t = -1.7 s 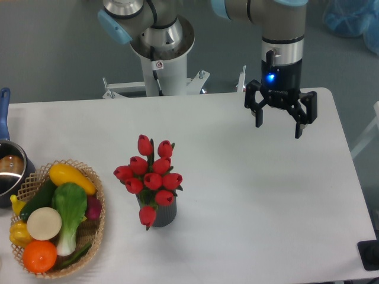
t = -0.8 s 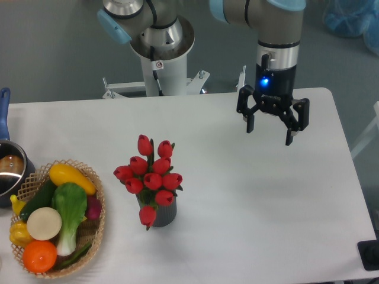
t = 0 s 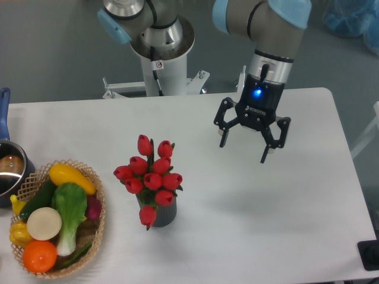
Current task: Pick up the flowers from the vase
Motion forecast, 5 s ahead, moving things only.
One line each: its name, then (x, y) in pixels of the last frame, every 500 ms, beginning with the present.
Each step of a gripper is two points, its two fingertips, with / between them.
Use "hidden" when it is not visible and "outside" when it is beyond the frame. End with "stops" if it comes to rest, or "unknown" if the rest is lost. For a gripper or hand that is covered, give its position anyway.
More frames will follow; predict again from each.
gripper: (262, 160)/(224, 147) (253, 167)/(216, 151) (247, 176)/(212, 158) (221, 182)/(193, 160) (203, 177)/(175, 152) (185, 170)/(159, 145) (180, 175)/(155, 150) (177, 186)/(153, 160) (175, 193)/(152, 166) (166, 199)/(145, 171) (158, 196)/(144, 178)

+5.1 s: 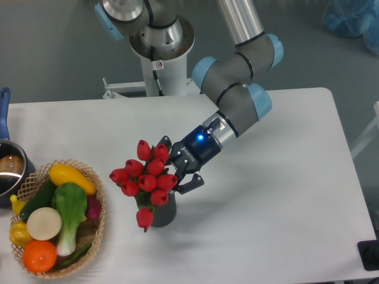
red tulip bouquet: (147, 181) (145, 181) (145, 178) (148, 170) (148, 155) (147, 138) (155, 123) (161, 109) (160, 97) (167, 87) (185, 94)
gripper: (158, 196)/(144, 178) (155, 194)/(144, 179) (156, 192)/(144, 177) (159, 187)/(148, 173) (158, 172)/(146, 157) (153, 155)/(141, 140) (160, 145)/(147, 131) (175, 133)/(160, 119) (166, 118)/(151, 104) (172, 108)/(157, 95) (197, 117)/(181, 104)

